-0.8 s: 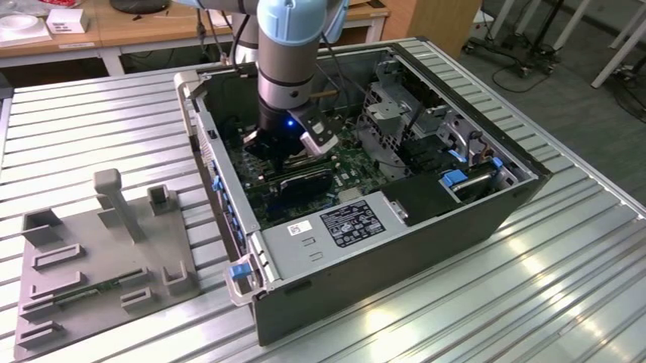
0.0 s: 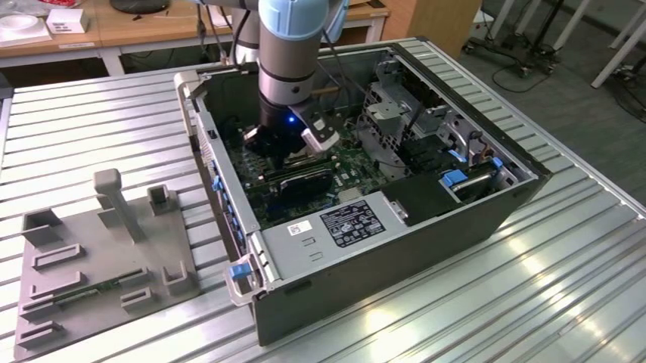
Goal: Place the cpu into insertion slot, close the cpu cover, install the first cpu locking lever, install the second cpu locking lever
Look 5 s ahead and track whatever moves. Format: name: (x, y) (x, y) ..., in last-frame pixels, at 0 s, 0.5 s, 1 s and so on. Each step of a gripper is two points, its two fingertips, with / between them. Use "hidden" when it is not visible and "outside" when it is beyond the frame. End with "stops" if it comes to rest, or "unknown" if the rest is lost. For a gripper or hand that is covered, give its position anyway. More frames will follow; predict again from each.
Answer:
gripper: (280, 168)/(279, 168) (280, 165)/(280, 165) (280, 162)/(280, 162) (280, 159)/(280, 159) (280, 159)/(280, 159) (282, 158)/(282, 158) (289, 157)/(288, 157) (294, 155)/(294, 155) (298, 153)/(297, 153) (297, 149)/(297, 149) (297, 146)/(297, 147)

